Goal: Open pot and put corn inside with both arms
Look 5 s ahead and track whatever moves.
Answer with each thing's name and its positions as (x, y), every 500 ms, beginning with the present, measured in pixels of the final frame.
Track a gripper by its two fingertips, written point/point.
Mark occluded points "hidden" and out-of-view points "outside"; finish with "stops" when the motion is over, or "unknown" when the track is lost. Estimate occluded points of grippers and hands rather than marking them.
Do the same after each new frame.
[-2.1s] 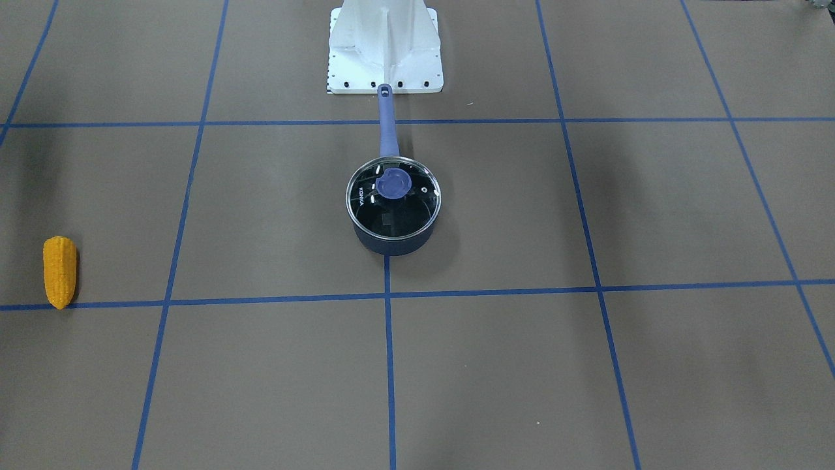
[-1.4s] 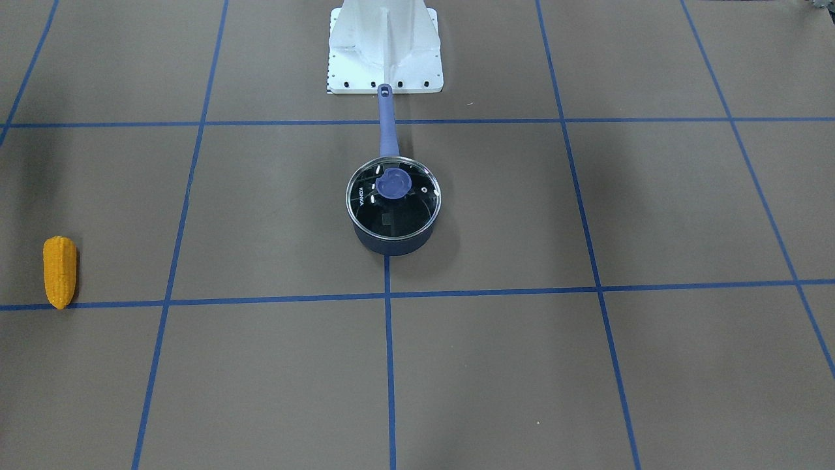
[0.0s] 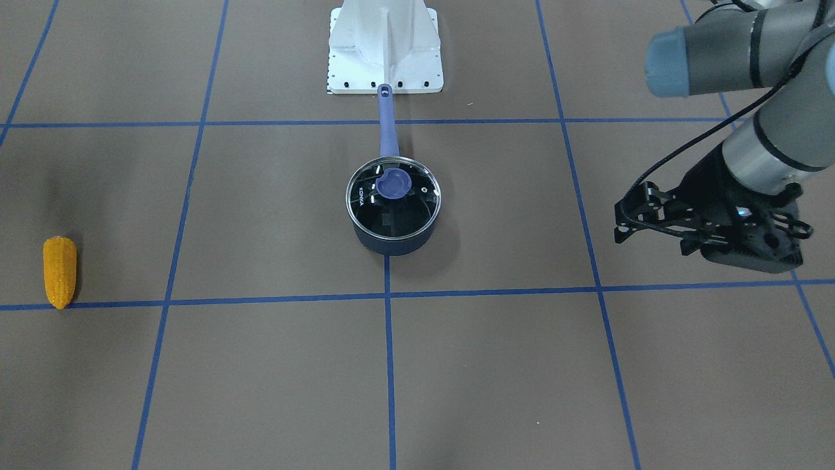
robot's left gripper: (680, 250)/(619, 238) (584, 239)/(526, 227) (515, 215)/(459, 205) (478, 206)/(424, 195) (446, 189)/(395, 177) (427, 188)/(378, 177) (420, 195)/(372, 183) (419, 192)/(372, 181) (416, 189)/(369, 178) (411, 191)/(370, 181) (409, 192)/(371, 182)
robot's right gripper: outside outside (23, 242)/outside (40, 255)/outside (45, 256)/outside (49, 255)/outside (49, 254)/outside (50, 254)/outside (62, 251)/(7, 267) stops

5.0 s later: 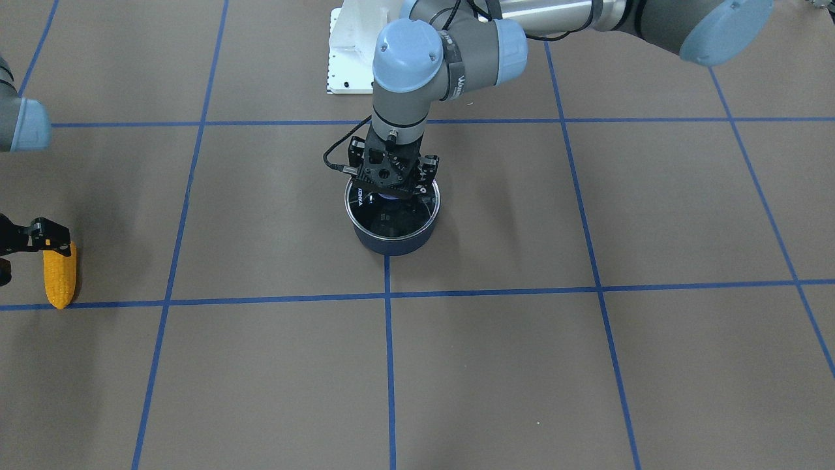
yellow corn cob: (60, 272) (60, 272) (60, 272) (60, 272) (60, 272) (60, 272) (60, 272) (60, 272) (64, 269) (93, 258) (146, 236)
glass lid with blue knob: (393, 196) (392, 198) (392, 199) (391, 201) (398, 204) (410, 207) (427, 209) (445, 211) (472, 215) (510, 220) (565, 223)
robot's left gripper: (409, 192)/(371, 182) (406, 192)/(373, 183) (407, 193)/(375, 185) (409, 195)/(375, 186) (418, 195)/(382, 184) (429, 198)/(393, 187) (439, 200)/(402, 189) (461, 200)/(423, 189) (497, 207)/(459, 195) (530, 210)/(492, 198) (588, 216)/(551, 203)
robot's right gripper: (66, 251)/(11, 266) (66, 251)/(11, 266) (66, 251)/(10, 267) (68, 252)/(13, 269) (71, 251)/(16, 268) (79, 249)/(25, 265) (79, 253)/(26, 269) (79, 258)/(36, 272) (77, 262)/(55, 269) (93, 254)/(71, 262) (158, 224)/(135, 232)

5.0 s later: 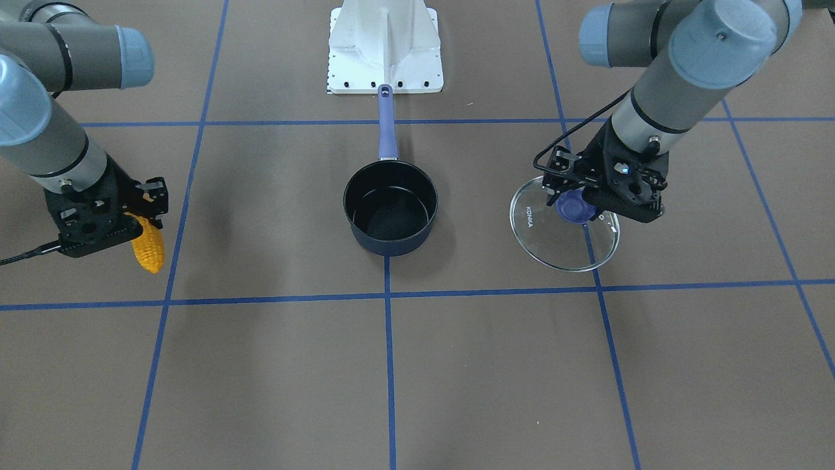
yellow corn cob: (146, 236) (250, 207) (313, 198) (344, 204) (375, 210) (380, 212) (376, 212) stops
glass lid with blue knob: (565, 223) (622, 227) (654, 229) (668, 231) (682, 232) (683, 231) (679, 229) (676, 229) (675, 231) (671, 234) (668, 237)
robot's left gripper: (588, 216)/(551, 203) (643, 222)/(607, 209) (692, 224)/(657, 210) (702, 233)/(669, 220) (707, 230)/(674, 217) (714, 223)/(682, 211) (706, 226)/(676, 214) (699, 225)/(669, 213) (697, 227)/(668, 215) (696, 230)/(663, 217) (700, 231)/(657, 212)
robot's right gripper: (158, 224)/(135, 232) (264, 195)/(242, 203) (343, 175)/(322, 183) (386, 181)/(367, 189) (396, 179)/(365, 193) (408, 169)/(362, 191) (405, 170)/(357, 193) (401, 173)/(353, 195) (397, 176)/(349, 198) (392, 179)/(343, 201) (383, 187)/(334, 209)

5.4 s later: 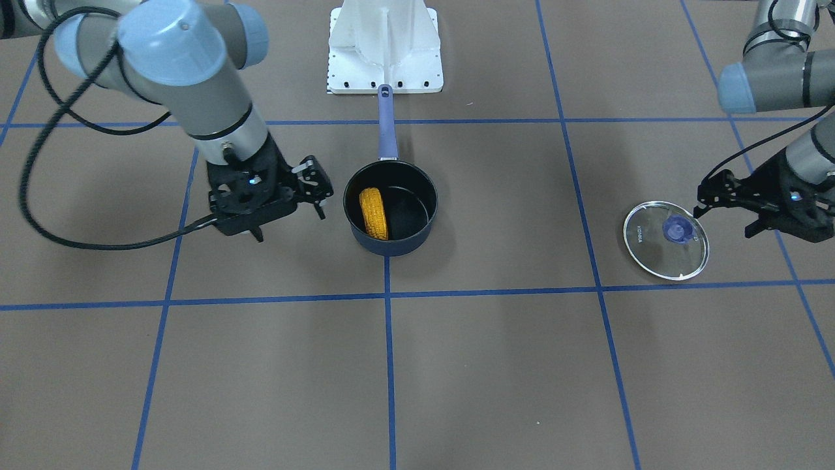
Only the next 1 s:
robot's left gripper: (747, 234)/(699, 216) outside/(781, 212) outside/(830, 209)
robot's right gripper: (317, 216)/(262, 237) (149, 252)/(84, 266) outside

